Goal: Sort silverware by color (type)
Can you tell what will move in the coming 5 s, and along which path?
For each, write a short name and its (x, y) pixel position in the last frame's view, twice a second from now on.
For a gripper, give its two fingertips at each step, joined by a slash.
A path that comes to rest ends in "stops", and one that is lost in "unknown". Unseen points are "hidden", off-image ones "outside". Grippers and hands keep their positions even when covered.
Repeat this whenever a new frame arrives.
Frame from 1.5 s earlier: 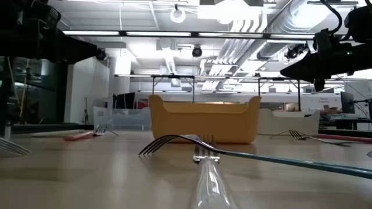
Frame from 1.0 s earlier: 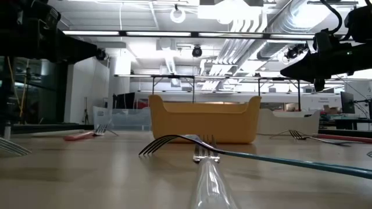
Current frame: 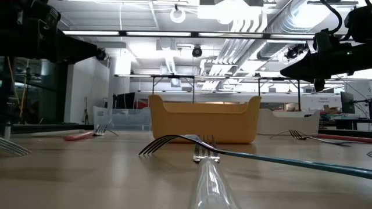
red-handled fork: (327, 137) (327, 137) (327, 137) (327, 137) (327, 137) (327, 137) (327, 137) (326, 137) (322, 135) (305, 119) (286, 92)
robot's left gripper: (101, 52)/(98, 49) (101, 52)/(98, 49) (102, 50)/(99, 46) (102, 51)/(100, 47) (102, 51)/(100, 46) stops
robot's right gripper: (280, 74)/(280, 75) (280, 74)/(280, 75) (280, 70)/(280, 71) (278, 68)/(278, 68) (274, 72)/(274, 73) (283, 85)/(285, 89) (296, 113)/(297, 115) (301, 132)/(302, 131) (296, 141)/(297, 140) (286, 121)/(286, 121) (268, 90)/(268, 90)

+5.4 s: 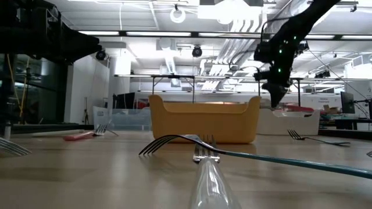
cream-handled fork: (73, 132) (73, 132) (73, 132) (73, 132) (73, 132) (73, 132) (73, 132) (73, 132) (80, 126) (87, 117) (97, 111)
robot's left gripper: (102, 48)/(100, 42) (102, 47)/(100, 42) (102, 46)/(100, 42) (101, 45)/(100, 43) (102, 51)/(102, 51) (105, 72)/(105, 72) (97, 106)/(97, 106) (91, 122)/(91, 125) (88, 131)/(87, 134) (90, 132)/(89, 132) (115, 100)/(115, 100)
robot's right gripper: (274, 109)/(274, 109) (274, 122)/(274, 122) (270, 112)/(271, 111) (242, 78)/(242, 78) (228, 67)/(228, 67) stops

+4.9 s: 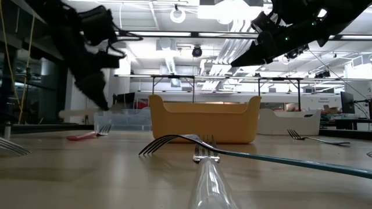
cream-handled fork: (94, 111) (110, 110) (123, 111) (124, 118) (124, 127) stops
robot's left gripper: (110, 106)/(110, 106) (133, 88)/(133, 88) (133, 109)/(133, 109) (132, 115)/(132, 115) (136, 114)/(137, 115) (147, 110)/(147, 110) (159, 91)/(159, 91) (173, 74)/(173, 74) (178, 70)/(178, 70) (180, 65)/(180, 65) (182, 63)/(182, 63)
robot's right gripper: (231, 66)/(231, 66) (231, 66)/(231, 66) (231, 66)/(231, 66) (231, 66)/(231, 66) (231, 66)/(231, 66) (231, 67)/(231, 67) (233, 69)/(233, 69) (233, 70)/(233, 70) (232, 72)/(232, 72) (241, 69)/(241, 69) (243, 65)/(243, 65)

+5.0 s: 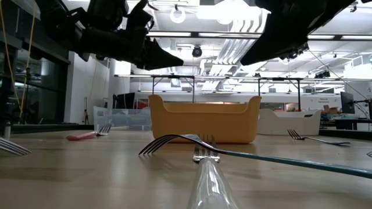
teal metal fork: (262, 157) (264, 155) (266, 153) (269, 151) (262, 107) (255, 62) (222, 82) (214, 101) (211, 103) hidden hidden
glossy white-handled fork: (210, 178) (205, 179) (200, 179) (195, 180) stops
robot's left gripper: (182, 63)/(182, 63) (182, 64)/(182, 64) (182, 63)/(182, 63) (182, 63)/(182, 63) (181, 68)/(181, 68) (176, 67)/(176, 67) (164, 63)/(164, 63) (162, 65)/(162, 65) (162, 67)/(162, 67) (161, 69)/(161, 69) (161, 70)/(161, 70)
robot's right gripper: (243, 65)/(243, 65) (237, 90)/(236, 97) (237, 144)/(237, 147) (265, 169)/(265, 167) (266, 118)/(266, 118) (247, 70)/(247, 71) (218, 89)/(218, 89) (211, 109)/(211, 109) (202, 109)/(202, 109) (202, 125)/(202, 125) (201, 127)/(203, 128)

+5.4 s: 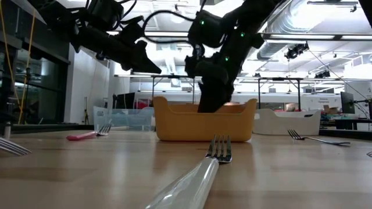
robot's left gripper: (160, 72)/(160, 72) (160, 72)/(160, 72) (161, 71)/(161, 71) (165, 64)/(165, 64) (158, 80)/(158, 80) (140, 86)/(141, 85) (89, 93)/(88, 89) (9, 83)/outside outside outside outside
robot's right gripper: (199, 120)/(200, 121) (199, 98)/(199, 98) (208, 80)/(208, 80) (215, 85)/(215, 85) (216, 80)/(216, 80) (216, 80)/(216, 80) (217, 85)/(217, 85) (218, 88)/(218, 88) stops

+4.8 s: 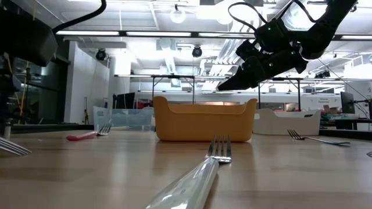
red-handled fork: (10, 146) (12, 145) (5, 132) (38, 77) (125, 77) (158, 56) (161, 44) (162, 43) (163, 42) (209, 69) (248, 88)
robot's left gripper: outside outside outside (43, 84)/(42, 84) (143, 71)/(143, 71) (162, 40)/(162, 39) (164, 34)/(164, 34) (164, 32)/(164, 32) (164, 33)/(164, 30) (160, 42)/(161, 38) (152, 51)/(152, 50)
robot's right gripper: (218, 90)/(218, 90) (218, 90)/(218, 90) (218, 90)/(218, 90) (219, 90)/(219, 90) (217, 87)/(217, 87) (194, 51)/(193, 57) (165, 36)/(164, 47) (158, 37)/(157, 45) (159, 42)/(159, 44) (199, 66)/(199, 67) (251, 95)/(252, 95)

